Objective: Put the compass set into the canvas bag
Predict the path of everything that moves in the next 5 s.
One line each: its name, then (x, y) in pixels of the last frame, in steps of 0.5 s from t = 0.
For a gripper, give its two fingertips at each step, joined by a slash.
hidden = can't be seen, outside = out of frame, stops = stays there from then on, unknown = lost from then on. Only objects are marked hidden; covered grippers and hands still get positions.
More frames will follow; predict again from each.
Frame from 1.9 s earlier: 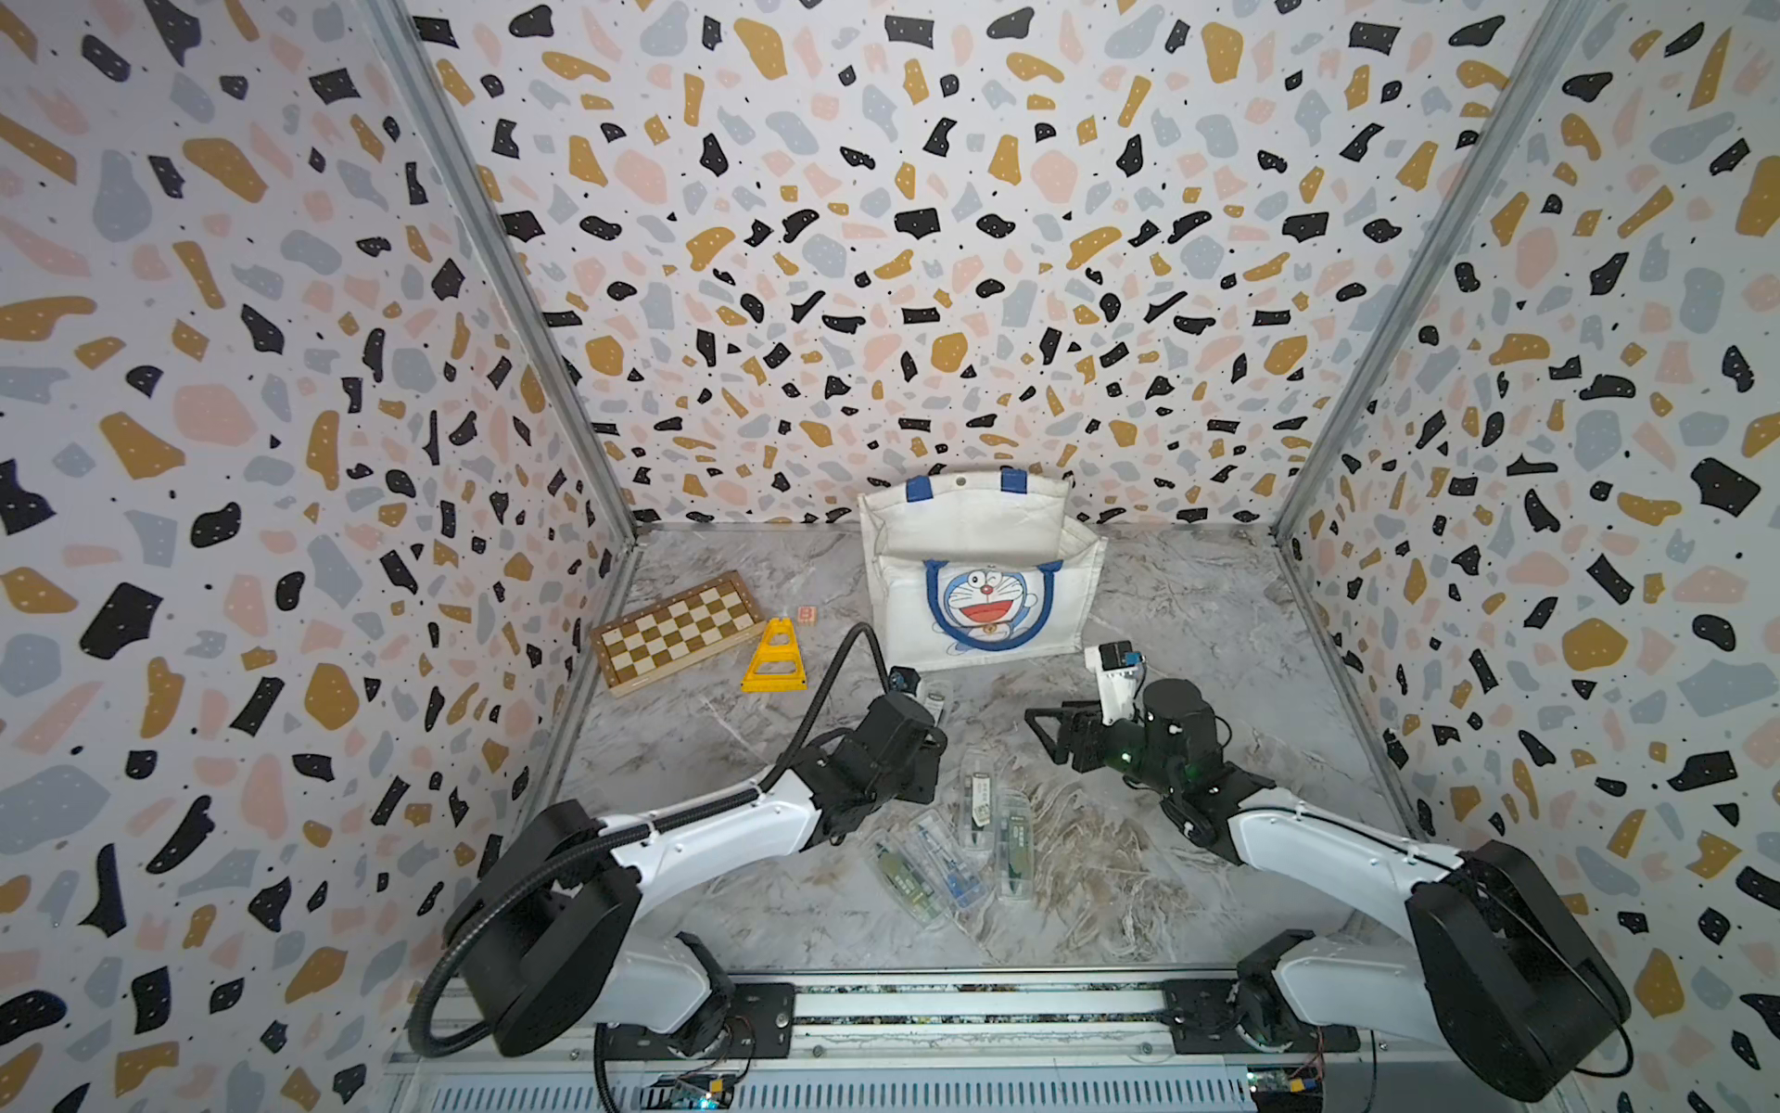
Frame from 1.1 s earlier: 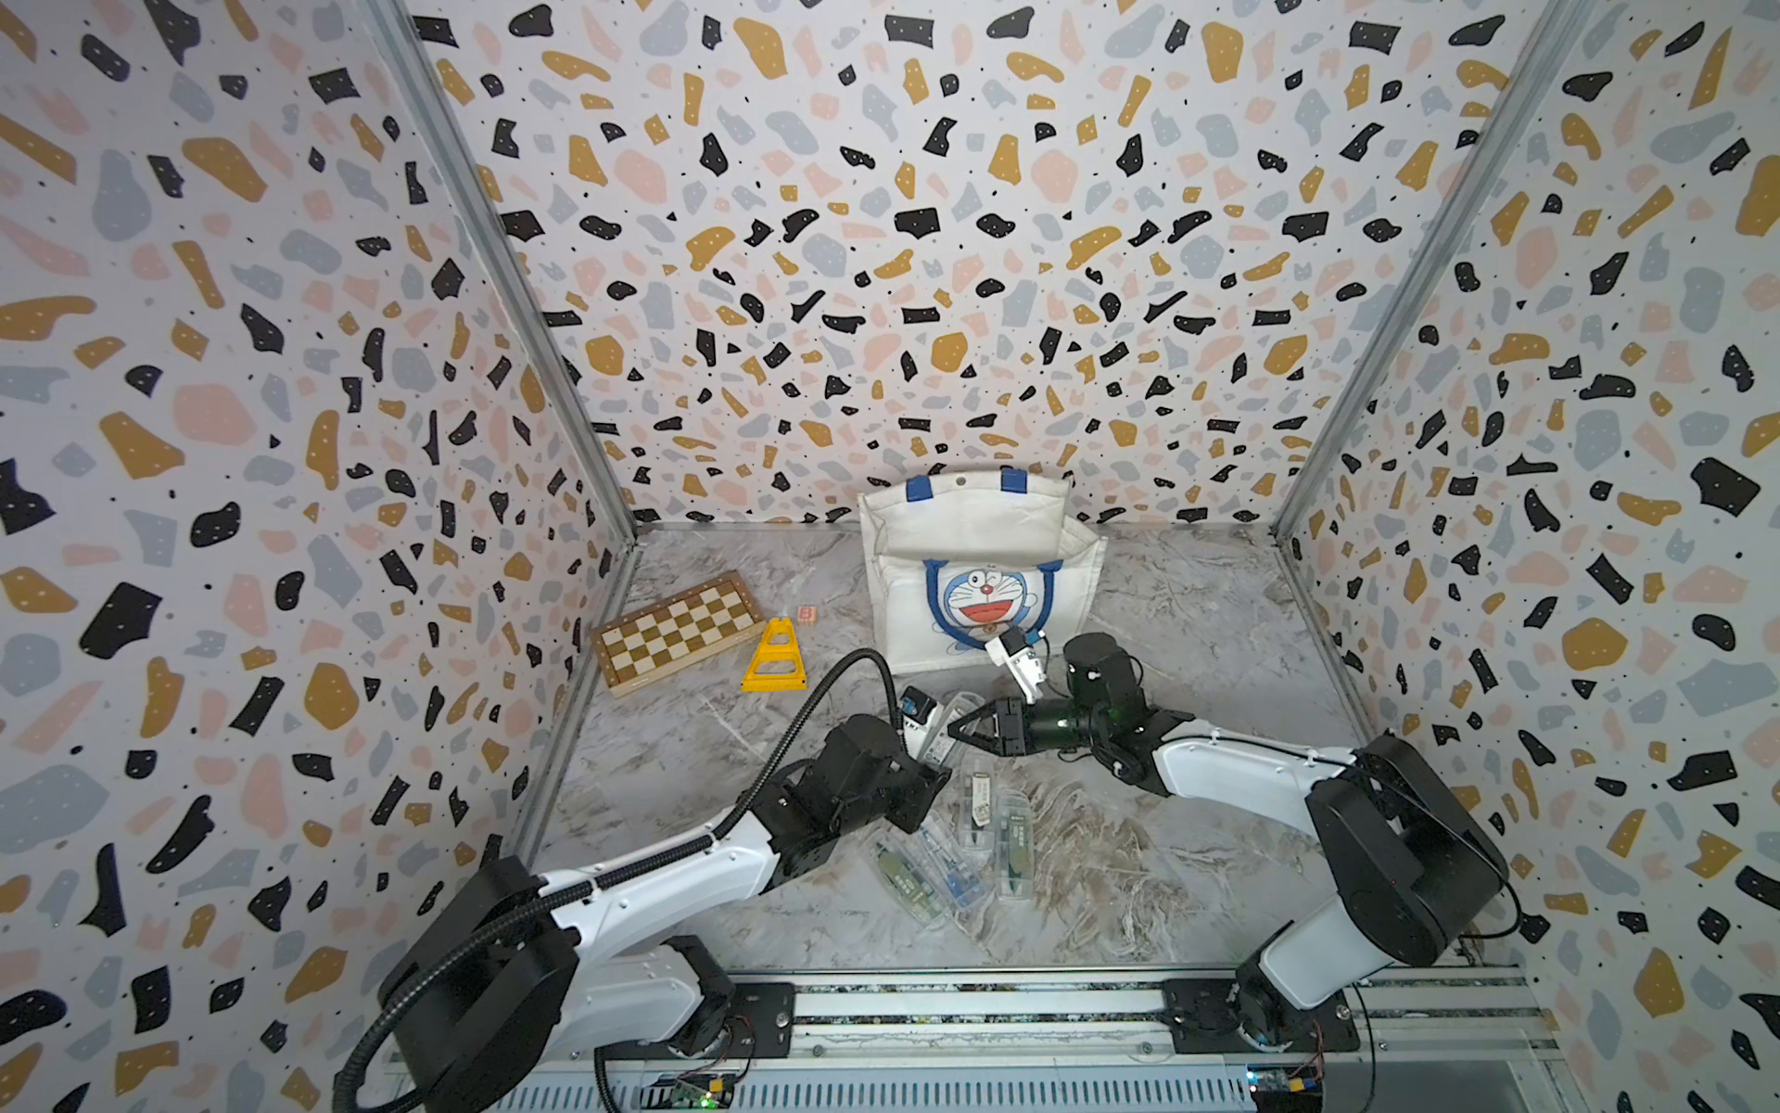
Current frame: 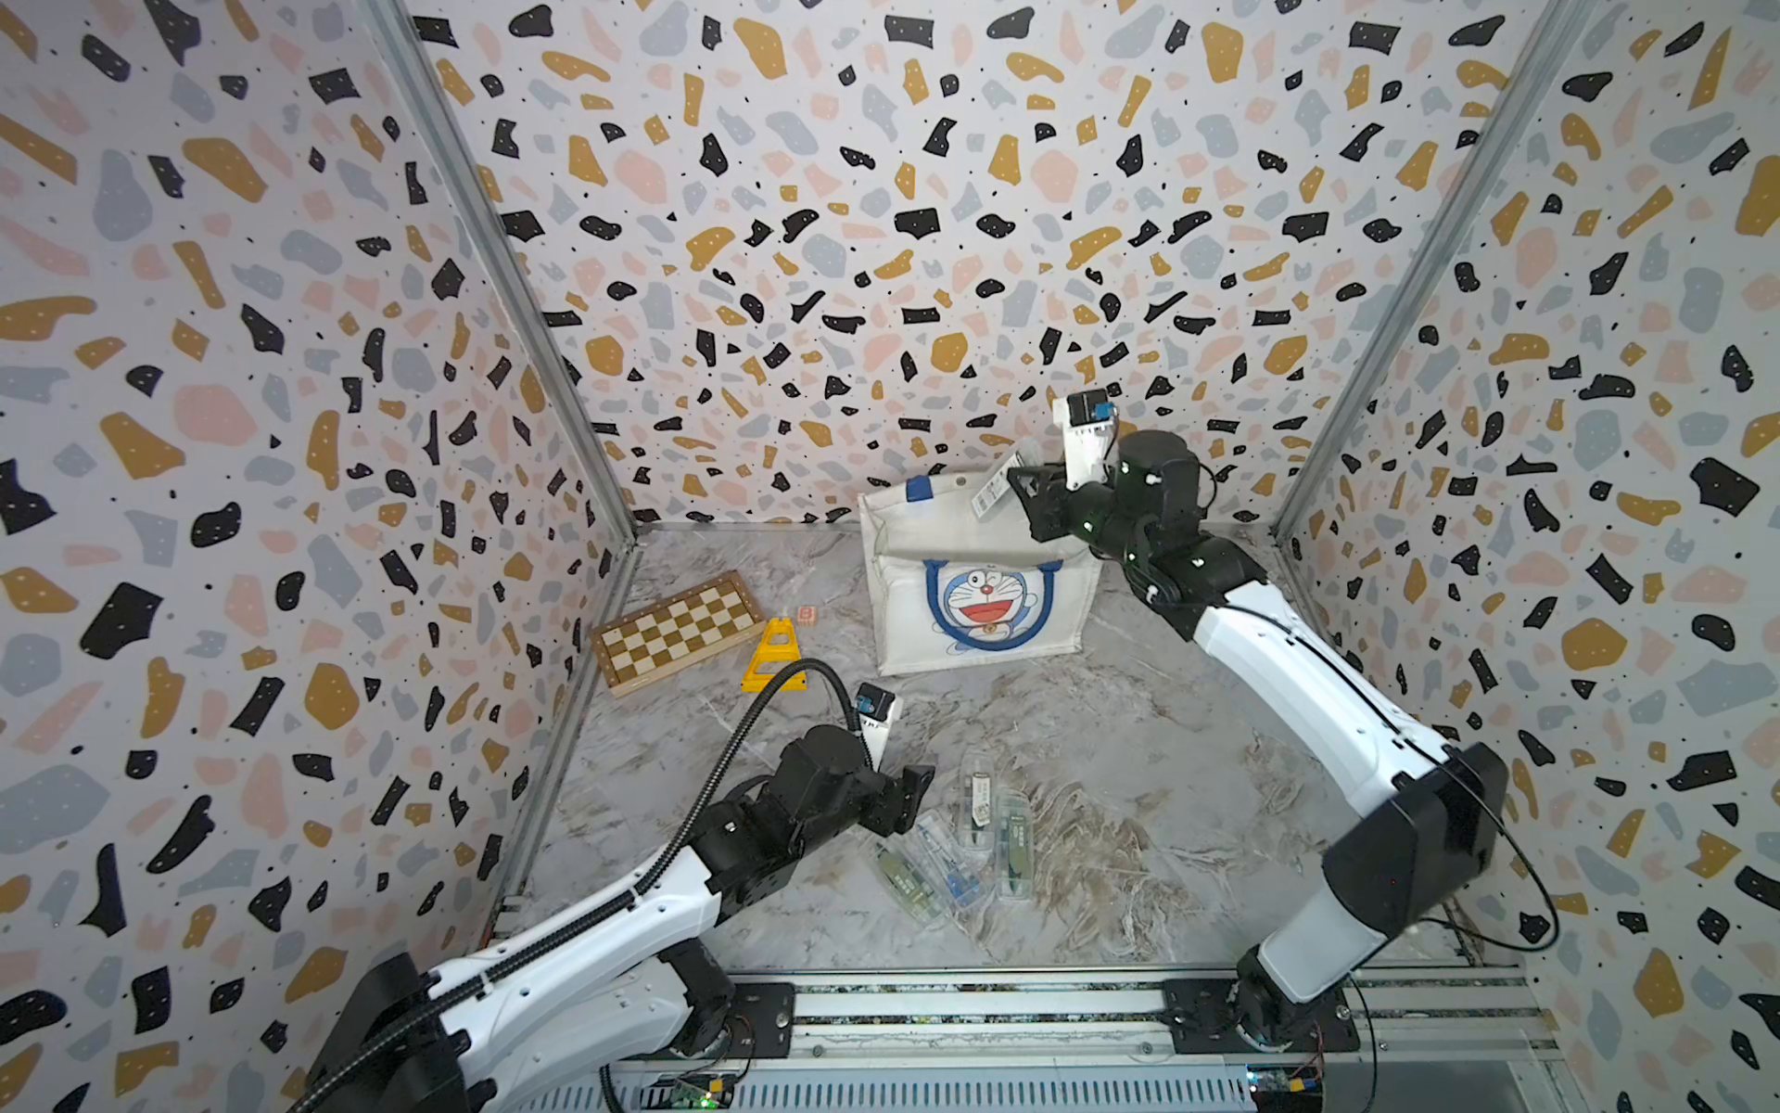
clear case with green compass: (904, 879) (904, 879) (904, 879) (904, 879) (904, 879) (904, 879) (900, 888) hidden (960, 787) (961, 784) (971, 764)
robot's left gripper: (883, 748)/(932, 771) (868, 765)/(918, 785) (863, 777)/(913, 795) (845, 806)/(900, 808) (862, 873)/(916, 862) (875, 881)/(923, 866) (873, 883)/(911, 874) (904, 823)/(934, 826) (933, 805)/(958, 825) (937, 801)/(962, 821) (924, 790)/(964, 824)
robot's right gripper: (1009, 474)/(1020, 471) (988, 530)/(999, 528) (975, 536)/(1011, 529) (1043, 509)/(1092, 499) (1074, 717)/(1116, 709) (1066, 705)/(1107, 697) (1064, 706)/(1105, 698) (1039, 727)/(1073, 718) (966, 778)/(987, 768) (949, 799)/(960, 794) (964, 788)/(970, 786)

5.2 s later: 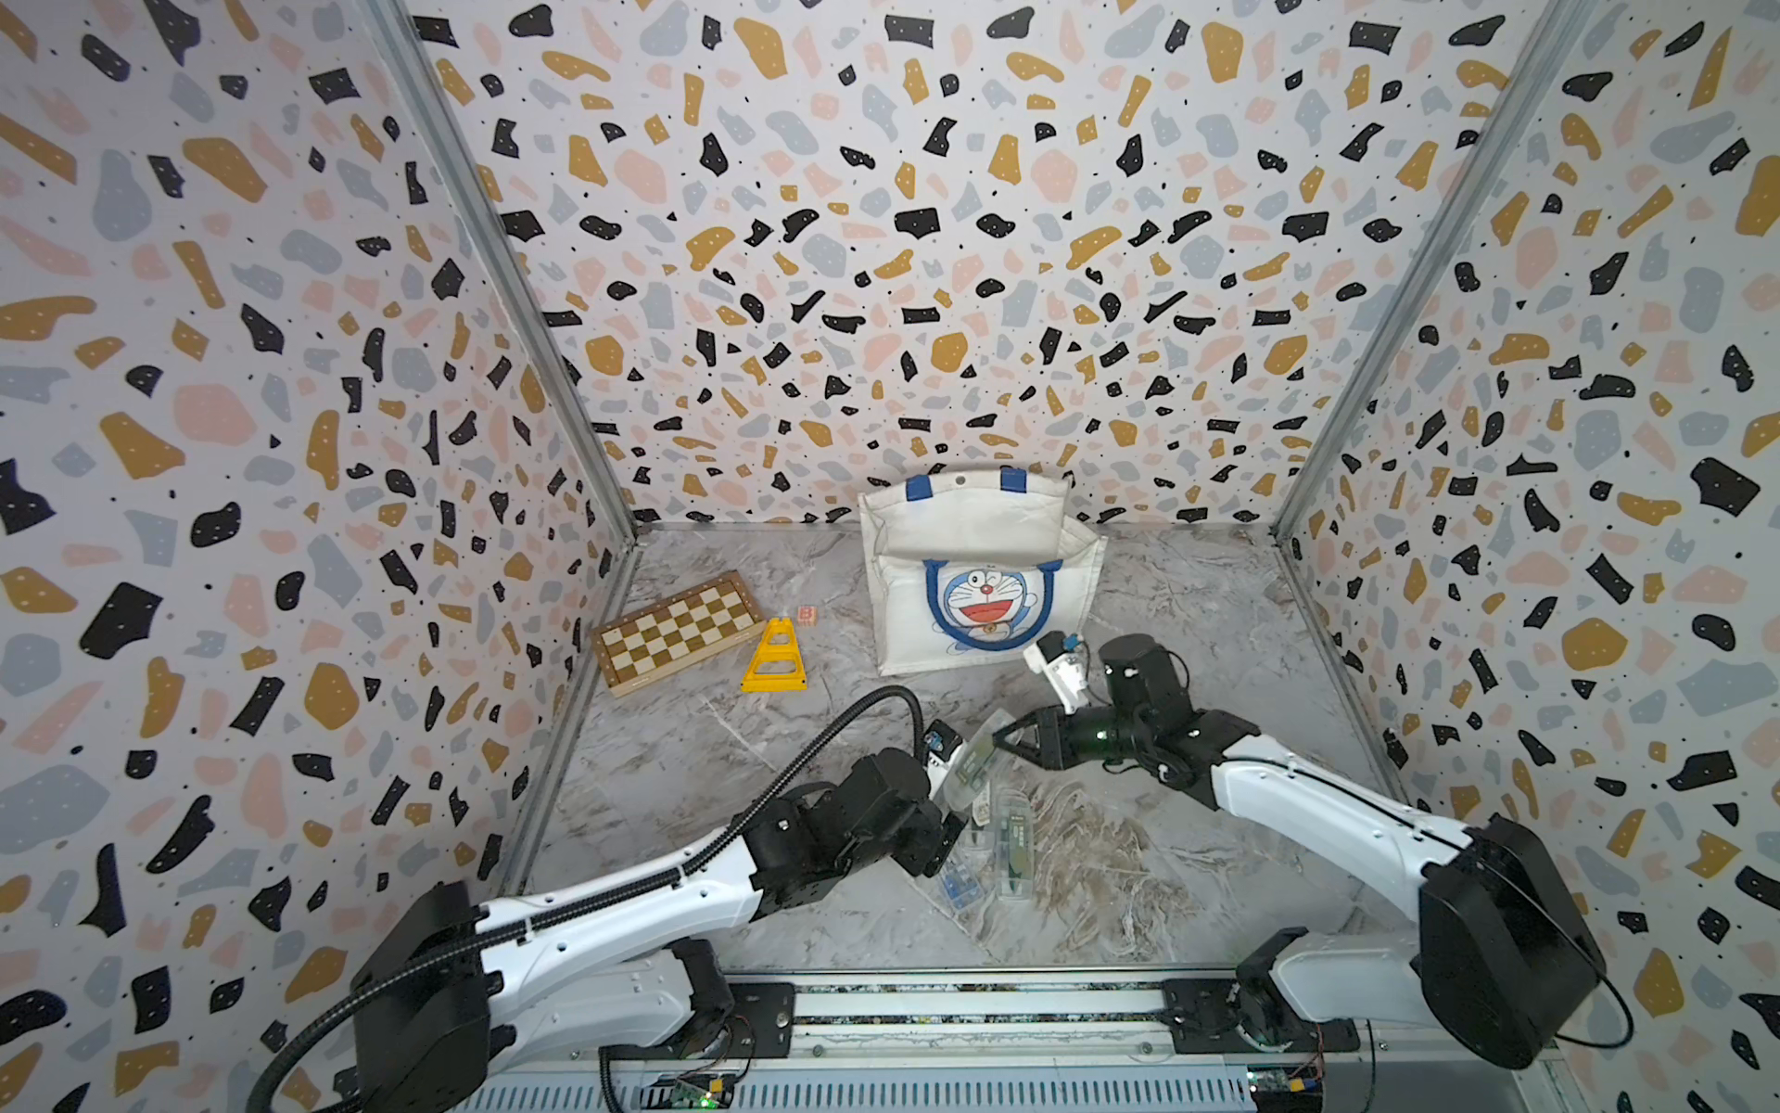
clear case with green compass: (976, 751) (1015, 573) (1021, 484) hidden hidden hidden hidden hidden hidden hidden hidden
robot's left gripper: (921, 783)/(966, 820) (880, 763)/(929, 788) (878, 768)/(926, 792) (877, 771)/(925, 794) (877, 771)/(925, 794) (872, 767)/(922, 786) (853, 793)/(903, 802) (878, 817)/(934, 815) (918, 867)/(981, 862) (925, 885)/(981, 880) (906, 878)/(941, 876)
robot's right gripper: (994, 741)/(1001, 739) (1066, 507)/(1078, 505) (1015, 479)/(1027, 478) (995, 542)/(1007, 540) (988, 544)/(1011, 540) (1017, 475)/(1052, 469) (1065, 677)/(1102, 671) (1074, 724)/(1109, 720) stops

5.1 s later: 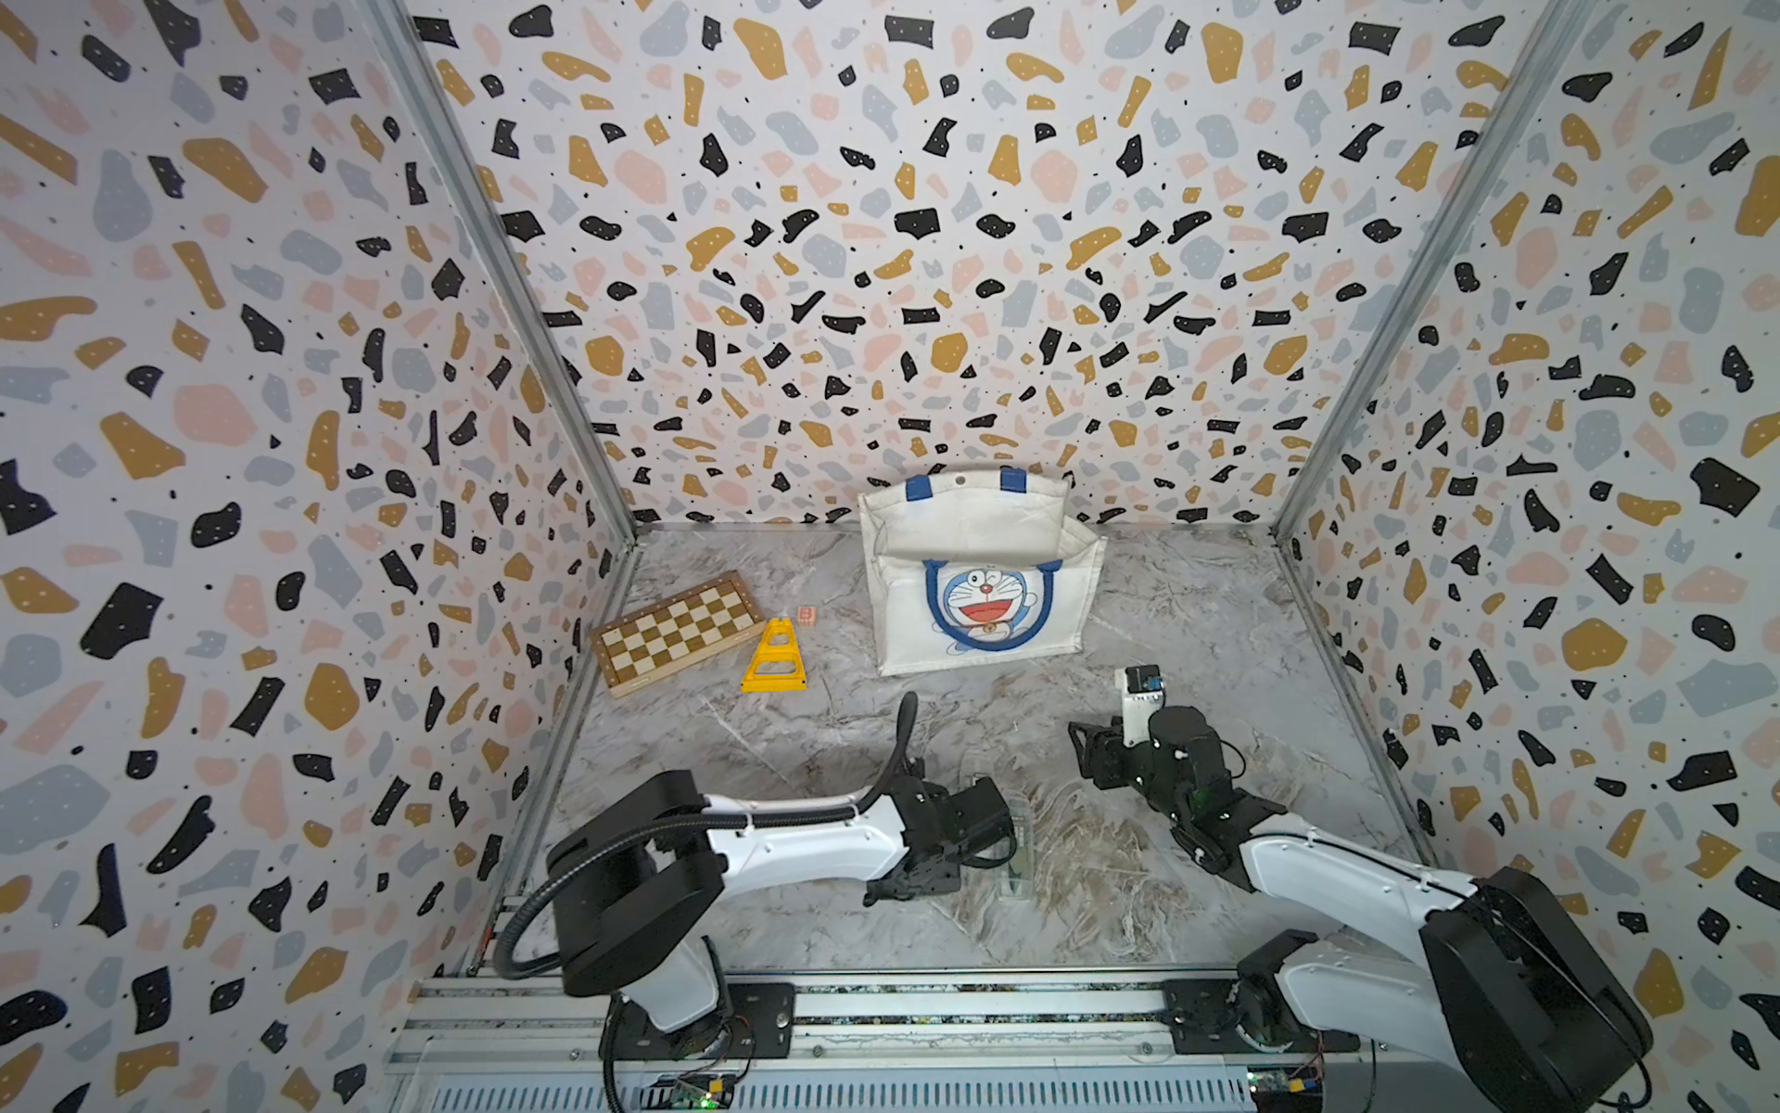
clear case with blue compass: hidden hidden (960, 804) (973, 781) (987, 757) (1008, 684) (1025, 560) (1023, 506) hidden hidden hidden
robot's left gripper: (899, 872)/(929, 871) (907, 839)/(932, 849) (932, 821)/(953, 841) (928, 816)/(950, 835) (909, 789)/(953, 816) (899, 776)/(949, 798) (888, 768)/(935, 788) (906, 785)/(950, 806) stops
robot's right gripper: (1071, 726)/(1111, 722) (1028, 727)/(1065, 720) (953, 794)/(975, 784) (958, 798)/(964, 796) (978, 770)/(986, 768) (1020, 696)/(1031, 693) (1065, 525)/(1078, 524) (1016, 491)/(1028, 490) (1007, 536)/(1019, 535) (1001, 542)/(1029, 537) (999, 475)/(1042, 467)

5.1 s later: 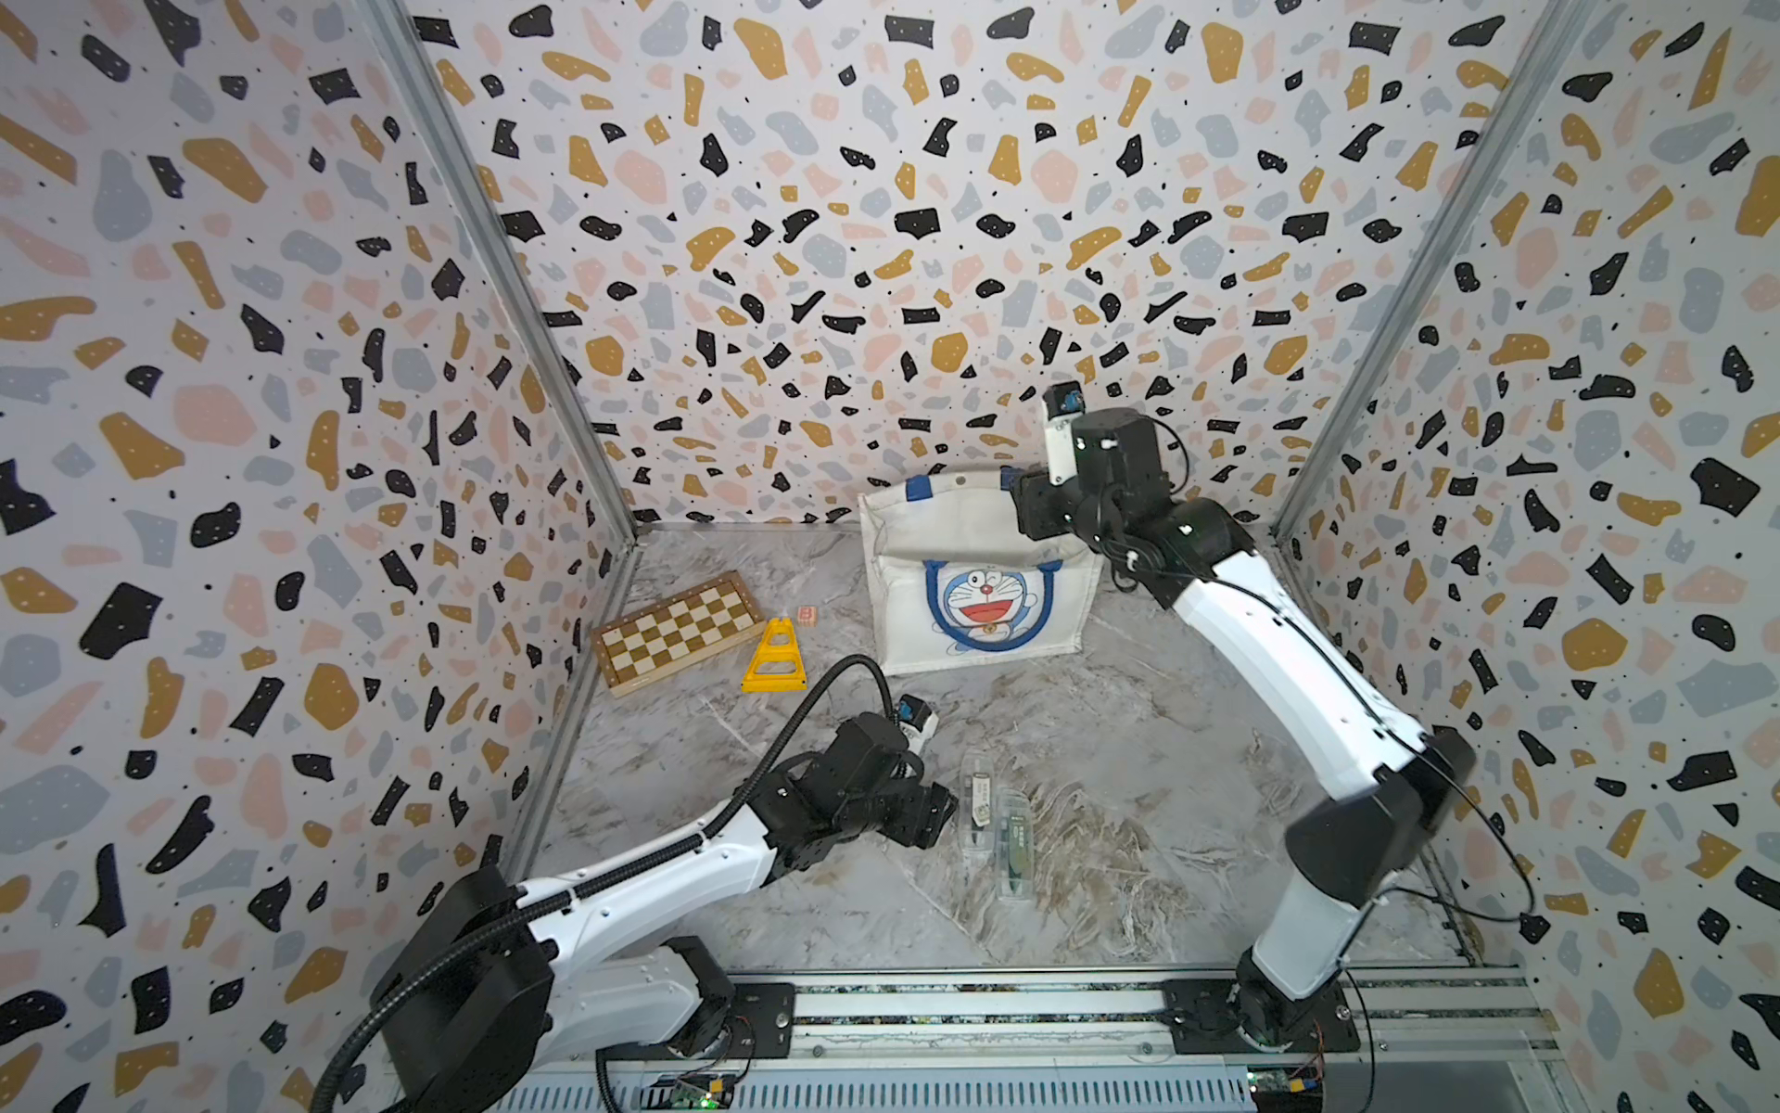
clear compass case with white label: (982, 810) (982, 810) hidden (982, 812) (982, 812) hidden hidden hidden (991, 751) (993, 771) (1002, 761)
robot's left gripper: (907, 782)/(955, 805) (902, 784)/(952, 804) (931, 797)/(985, 813) (946, 801)/(1000, 815) (951, 796)/(1002, 809) (942, 800)/(991, 812) (950, 805)/(979, 813) (948, 797)/(975, 809) (963, 769)/(986, 790) (976, 777)/(997, 802) (980, 773)/(1000, 798)
robot's right gripper: (1013, 483)/(1059, 474) (1069, 683)/(1112, 677) (1070, 734)/(1110, 729) (1066, 735)/(1106, 729) (1064, 739)/(1104, 733) (1062, 739)/(1102, 733) (1060, 739)/(1101, 732) (1068, 735)/(1109, 731) (1051, 718)/(1088, 710) (1024, 740)/(1054, 732) (1012, 746)/(1033, 741)

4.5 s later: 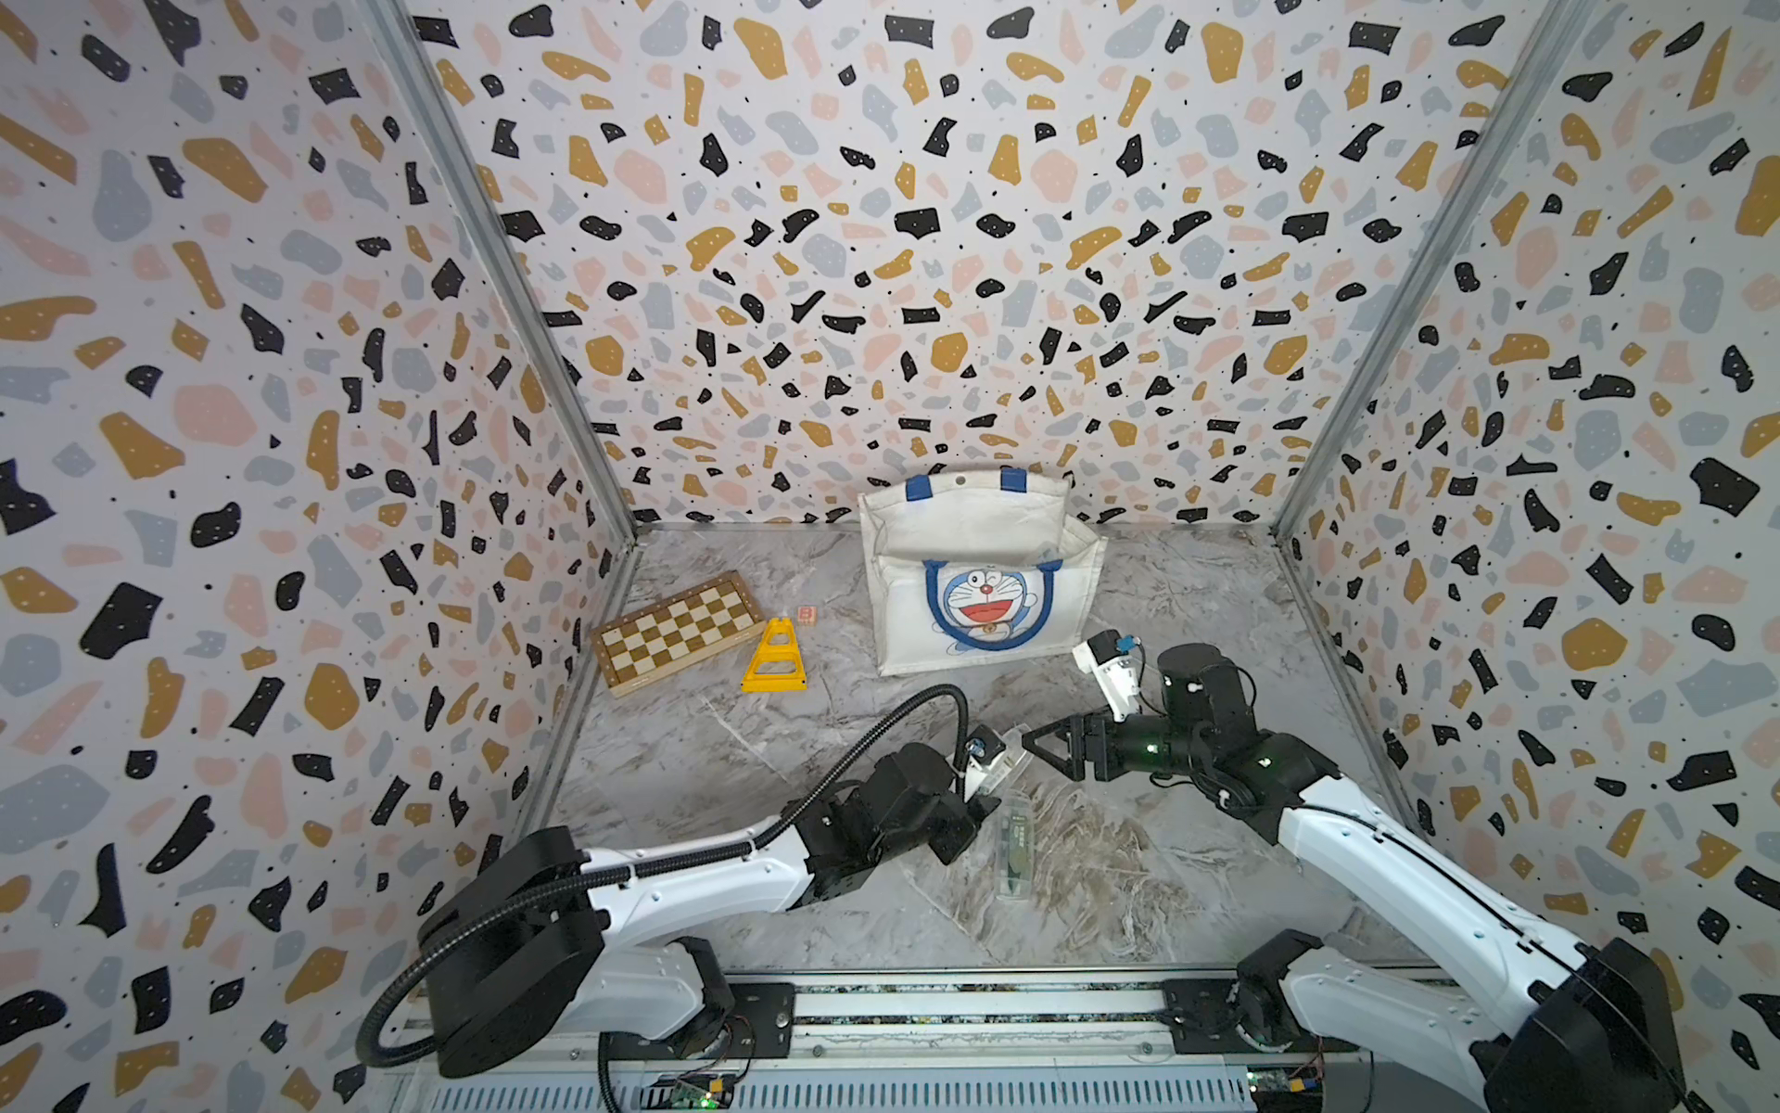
clear compass case with white label: (993, 771) (1002, 761) (1004, 754) (1019, 744) (1082, 648) (1080, 522) hidden hidden hidden hidden hidden
robot's left gripper: (976, 777)/(997, 802) (980, 773)/(1000, 798) (977, 769)/(998, 794) (964, 762)/(1000, 800) (949, 753)/(992, 789) (927, 753)/(972, 785) (918, 760)/(965, 790) (914, 765)/(961, 795) (911, 771)/(963, 802) (950, 803)/(1009, 829) (988, 833)/(1050, 859)
robot's right gripper: (1024, 740)/(1054, 732) (1012, 746)/(1033, 741) (1007, 754)/(1013, 753) (1020, 749)/(1028, 747) (1105, 651)/(1117, 650) (1082, 499)/(1096, 498) (1015, 489)/(1027, 487) (997, 551)/(1012, 548) (994, 513)/(1038, 506) (1109, 615)/(1163, 615) (1098, 705)/(1145, 705)

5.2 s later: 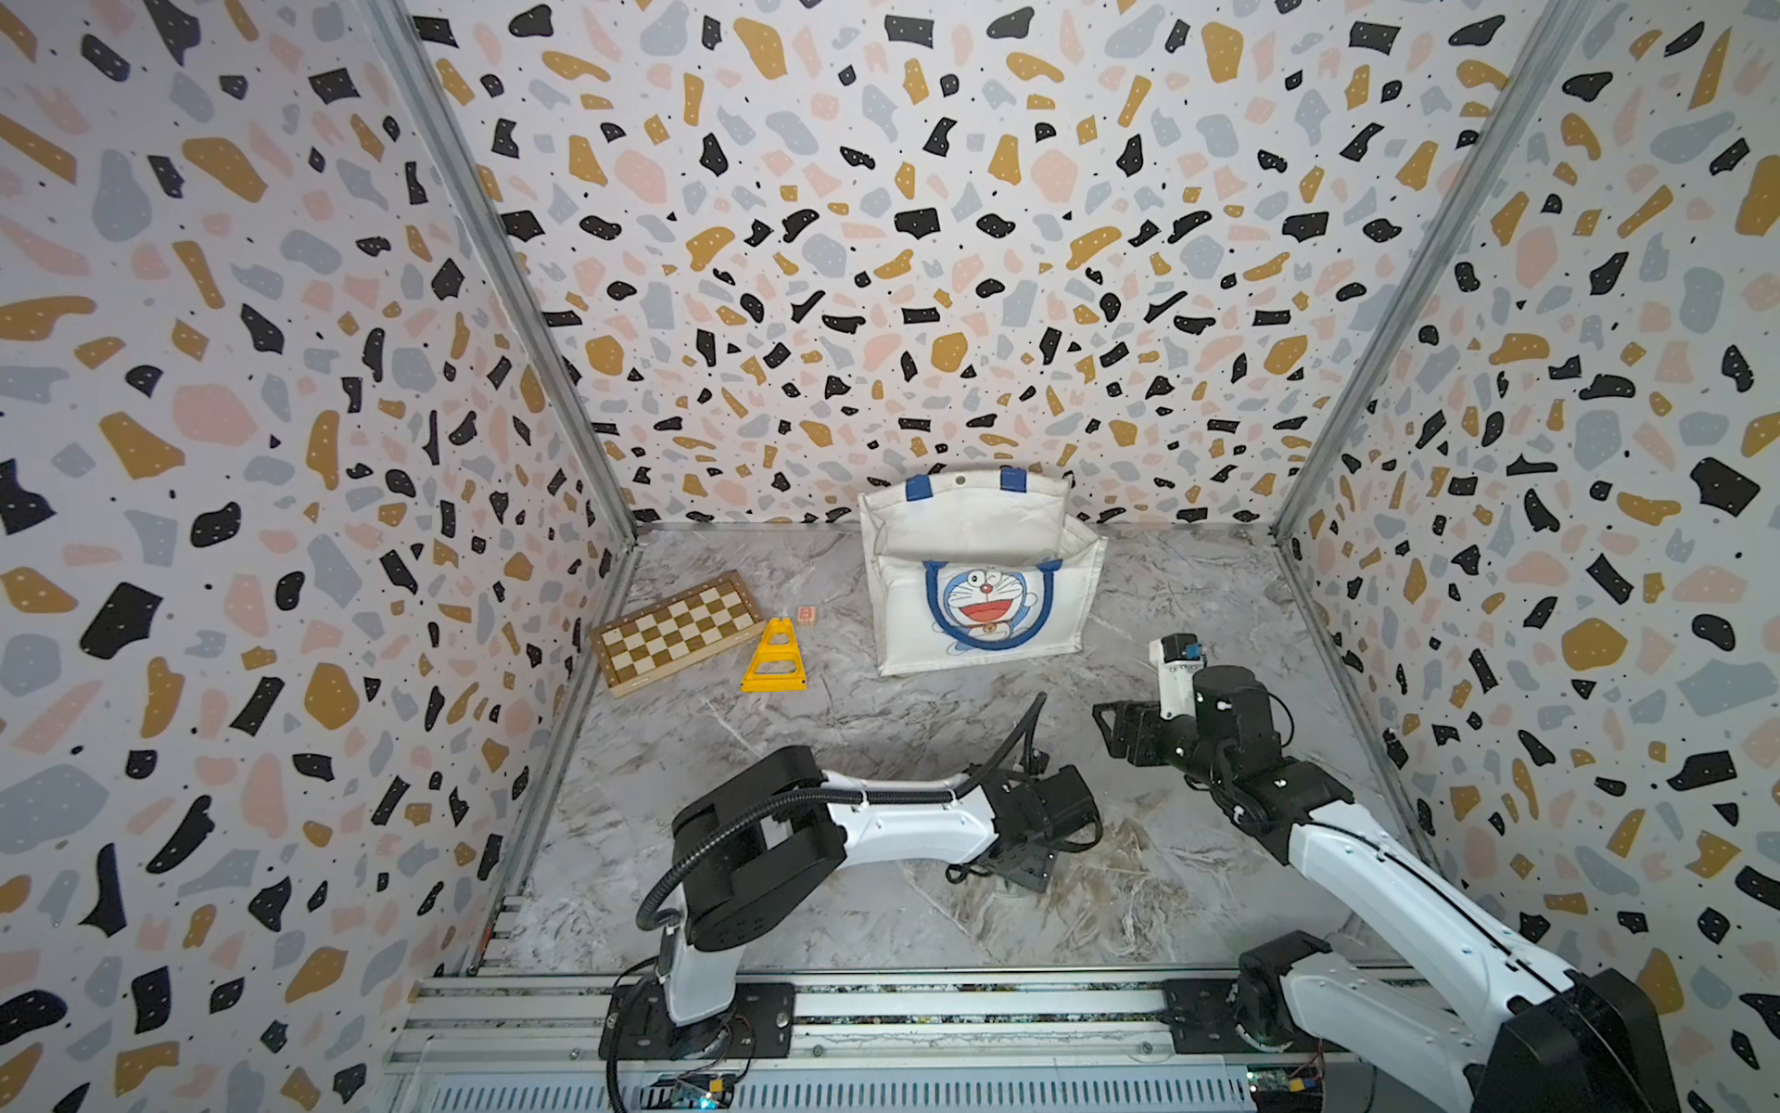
clear case with green compass: hidden hidden (1026, 782) (1022, 746) (1008, 601) hidden hidden hidden hidden hidden hidden
robot's left gripper: (983, 842)/(1036, 865) (989, 826)/(1017, 840) (994, 795)/(1019, 816) (977, 781)/(1022, 817) (928, 776)/(984, 810) (886, 773)/(946, 802) (876, 783)/(936, 811) (872, 780)/(933, 807) (860, 762)/(922, 790) (833, 715)/(897, 737) (725, 664)/(798, 669)
robot's right gripper: (1095, 710)/(1142, 710) (1068, 719)/(1109, 716) (1013, 771)/(1032, 762) (1018, 771)/(1023, 770) (1025, 589)/(1034, 586) (980, 495)/(992, 493) (966, 544)/(991, 539) (996, 506)/(1047, 495) (1163, 708)/(1238, 718) (1189, 696)/(1259, 706) (1178, 678)/(1250, 685)

